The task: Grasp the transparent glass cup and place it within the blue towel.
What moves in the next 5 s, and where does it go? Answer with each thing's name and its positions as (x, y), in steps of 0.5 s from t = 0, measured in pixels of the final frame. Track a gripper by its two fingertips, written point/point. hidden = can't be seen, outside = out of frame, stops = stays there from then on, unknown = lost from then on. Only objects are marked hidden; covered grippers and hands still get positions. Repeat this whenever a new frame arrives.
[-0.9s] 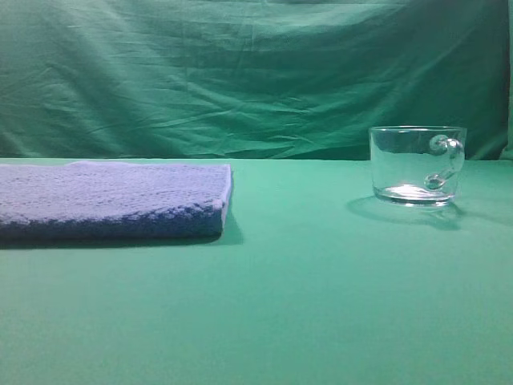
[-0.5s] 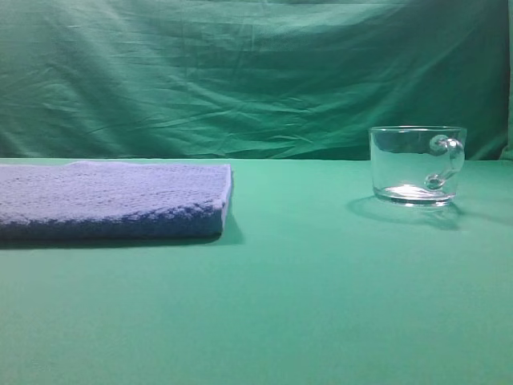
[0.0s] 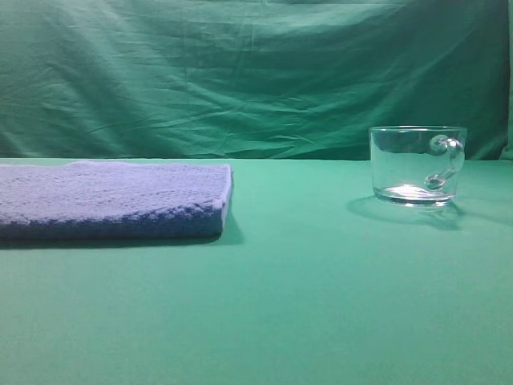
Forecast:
transparent glass cup: (417, 164) (417, 164) (417, 164) (417, 164) (417, 164) (417, 164) (403, 156) (389, 147) (354, 140) (213, 142) (95, 145)
black robot gripper: outside outside outside outside outside outside outside outside (383, 134)/(399, 135) (240, 138)/(256, 137) (118, 136)/(139, 135)

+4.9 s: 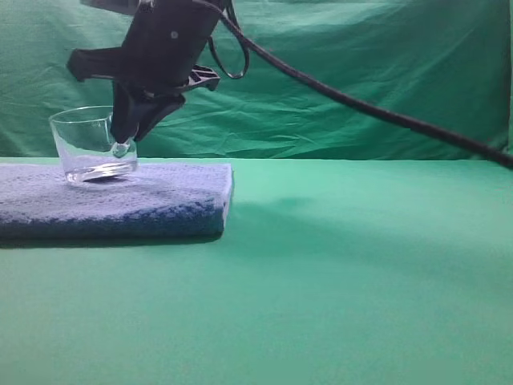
black robot gripper: (119, 140)/(135, 139) (110, 116)/(155, 117) outside outside outside outside outside outside outside outside outside

